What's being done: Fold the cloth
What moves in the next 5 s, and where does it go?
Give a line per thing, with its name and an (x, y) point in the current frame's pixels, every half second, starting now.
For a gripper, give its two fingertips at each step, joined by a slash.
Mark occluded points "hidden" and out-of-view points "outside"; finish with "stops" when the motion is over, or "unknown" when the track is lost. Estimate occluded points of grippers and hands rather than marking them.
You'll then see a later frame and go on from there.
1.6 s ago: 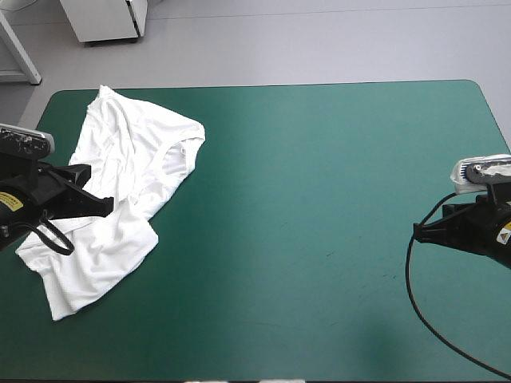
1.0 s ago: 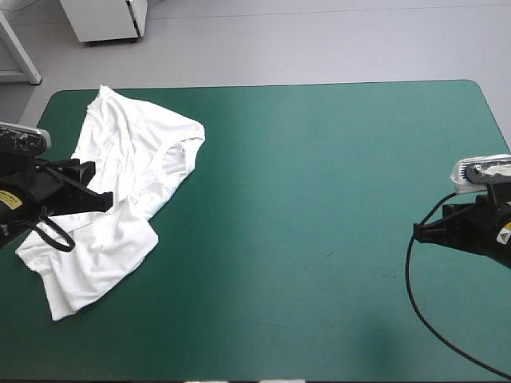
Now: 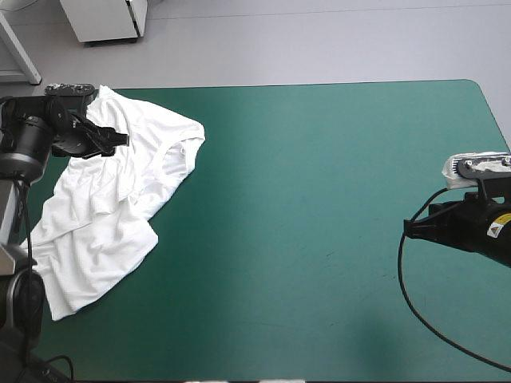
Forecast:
white T-shirt: (114, 196) (114, 196) (121, 195) (172, 196) (255, 218) (269, 232) (282, 246) stops
left gripper: (114, 132)/(110, 155) (119, 156)/(116, 168) (136, 176)/(134, 179) (213, 188)/(209, 190) (284, 221)/(279, 225) (264, 205)/(253, 217) (245, 189)/(226, 208) (176, 228)/(160, 250) (169, 239)/(159, 255) (164, 249)/(161, 252) (164, 249)/(161, 252)
right gripper: (430, 206)/(432, 234) (426, 199)/(428, 227) (424, 192)/(425, 220) (420, 190)/(422, 218) (411, 191)/(415, 217) (413, 187)/(416, 214) (414, 183)/(416, 210) (414, 184)/(416, 212) (414, 186)/(416, 213) (408, 189)/(410, 215) (381, 198)/(382, 220)

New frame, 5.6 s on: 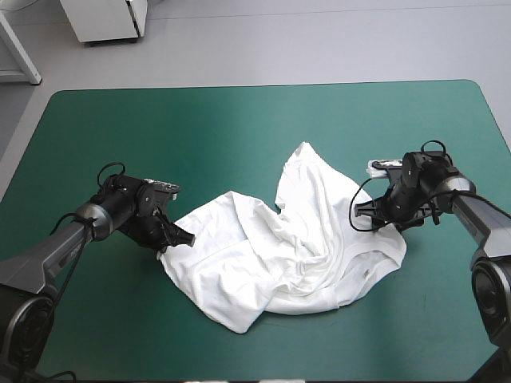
white T-shirt: (285, 249) (290, 201) (295, 153) (301, 108) (319, 194) (302, 226) stops
left gripper: (164, 249)/(161, 252) (132, 166)/(129, 170) (101, 83)/(98, 87) (70, 2)/(67, 6) (123, 58)/(120, 62) (187, 143)/(184, 146) (192, 157)/(188, 159) (198, 143)/(190, 152) (197, 116)/(185, 136) (206, 140)/(188, 164) (233, 202)/(207, 227)
right gripper: (374, 224)/(375, 228) outside outside outside (429, 51)/(431, 55) (369, 126)/(371, 130) (360, 137)/(362, 141) (363, 125)/(363, 137) (376, 101)/(373, 122) (393, 100)/(391, 128) (411, 119)/(411, 150)

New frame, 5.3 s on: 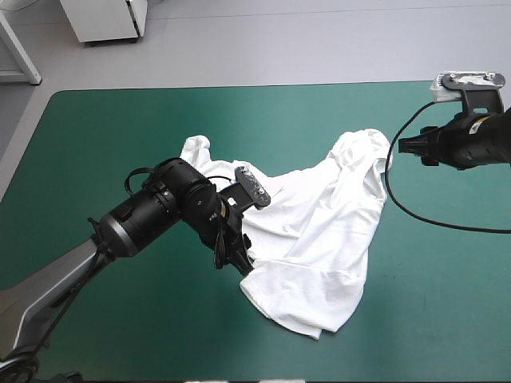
white T-shirt: (301, 228) (301, 228) (301, 228) (301, 228) (301, 228) (302, 228) (299, 216) (279, 151) (265, 92) (265, 100) (289, 161)
left gripper: (250, 242)/(220, 266) (250, 260)/(229, 277) (250, 279)/(239, 288) (251, 293)/(247, 296) (251, 293)/(247, 296) (251, 293)/(248, 296) (242, 267)/(239, 271) (188, 124)/(184, 128) (125, 13)/(121, 18) outside outside
right gripper: (422, 130)/(423, 164) (419, 129)/(421, 162) (417, 128)/(419, 161) (410, 129)/(412, 160) (389, 133)/(391, 157) (379, 134)/(380, 148) (386, 142)/(387, 146) (395, 78)/(397, 82) (414, 10)/(416, 14) outside outside

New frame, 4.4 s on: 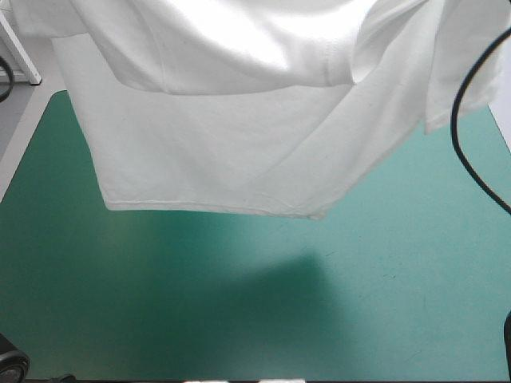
white T-shirt: (259, 88) (290, 151) (287, 203) (288, 206) stops
left gripper: outside outside (205, 90)/(201, 93) (208, 114)/(205, 117) (200, 129)/(195, 136) (178, 134)/(167, 151) (156, 139)/(139, 165) (158, 159)/(143, 185) (171, 186)/(162, 207) (167, 219)/(163, 225) (165, 226)/(161, 230)
right gripper: outside outside (391, 55)/(392, 59) (374, 96)/(374, 100) (369, 117)/(369, 125) (382, 110)/(381, 128) (394, 103)/(394, 131) (400, 157)/(401, 189) (403, 241)/(407, 274) (404, 258)/(409, 293) (398, 278)/(403, 312)

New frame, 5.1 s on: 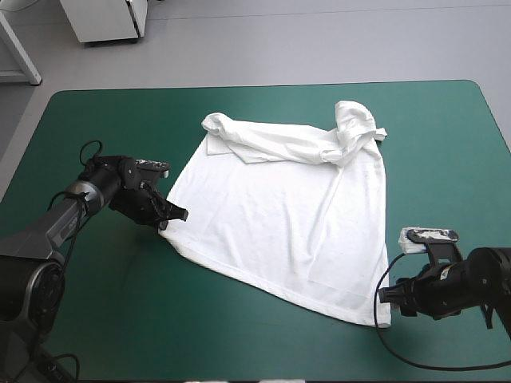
white T-shirt: (288, 208) (288, 208) (288, 208) (287, 204) (277, 175) (263, 140) (262, 135) (261, 130) (264, 62) (284, 85) (281, 132)
left gripper: (164, 227)/(161, 230) (164, 227)/(161, 230) (165, 226)/(162, 229) (165, 217)/(162, 220) (160, 156)/(157, 159) (148, 76)/(146, 81) outside outside outside (176, 37)/(174, 41) (179, 135)/(176, 139)
right gripper: (398, 281)/(402, 314) (371, 289)/(377, 318) (370, 303)/(374, 316) (367, 300)/(370, 304) (364, 215)/(365, 219) (403, 99)/(405, 104) outside outside outside (357, 45)/(359, 49) (374, 174)/(375, 178)

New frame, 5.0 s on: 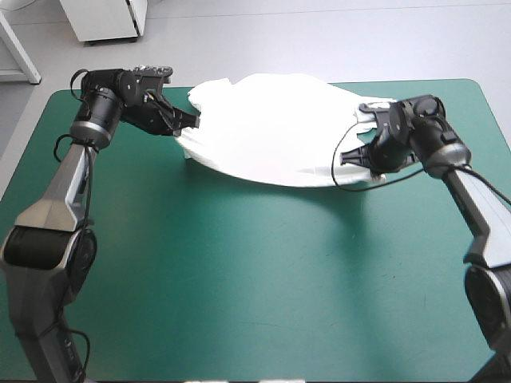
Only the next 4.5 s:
white T-shirt: (281, 130) (282, 183) (283, 207) (282, 220) stops
left gripper: (180, 132)/(176, 135) (167, 252)/(164, 255) (163, 328)/(159, 331) (155, 342)/(150, 346) (157, 272)/(148, 289) (161, 204)/(148, 233) (177, 177)/(170, 198) (183, 183)/(180, 191) (184, 191)/(181, 194) (185, 190)/(182, 193)
right gripper: (373, 172)/(374, 176) (395, 263)/(396, 267) (399, 322)/(401, 326) (400, 336)/(402, 341) (414, 258)/(416, 279) (426, 184)/(428, 218) (409, 163)/(410, 193) (411, 154)/(410, 181) (408, 158)/(405, 183) (388, 162)/(385, 184)

